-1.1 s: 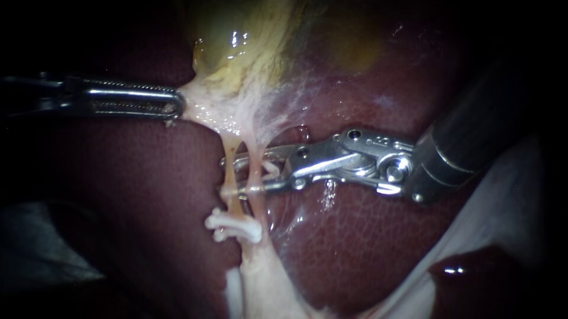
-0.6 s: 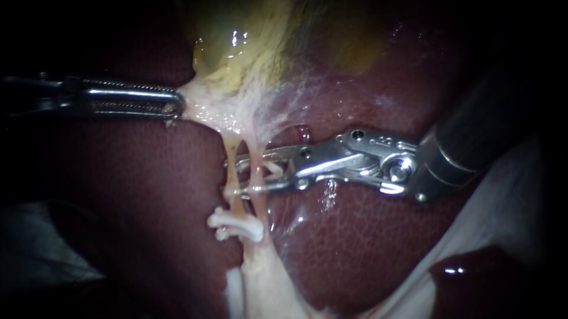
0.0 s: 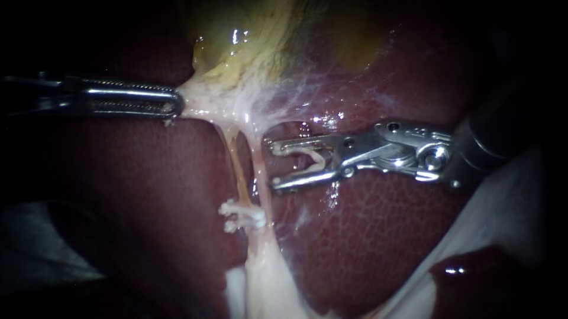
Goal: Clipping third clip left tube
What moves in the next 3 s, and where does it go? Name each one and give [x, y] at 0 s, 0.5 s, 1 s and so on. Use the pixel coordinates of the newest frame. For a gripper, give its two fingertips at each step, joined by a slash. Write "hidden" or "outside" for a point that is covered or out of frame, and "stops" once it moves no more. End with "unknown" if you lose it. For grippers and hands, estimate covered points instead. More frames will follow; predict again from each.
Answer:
white surgical clip: [299, 162] [319, 173] [293, 172] [272, 174] [265, 176] [243, 179] [231, 175]
right gripper: [269, 146]/[272, 186] [291, 156]/[295, 198] [264, 153]/[263, 198] [246, 157]/[243, 197] [239, 159]/[235, 200] [215, 164]/[214, 204] [201, 160]/[201, 199]

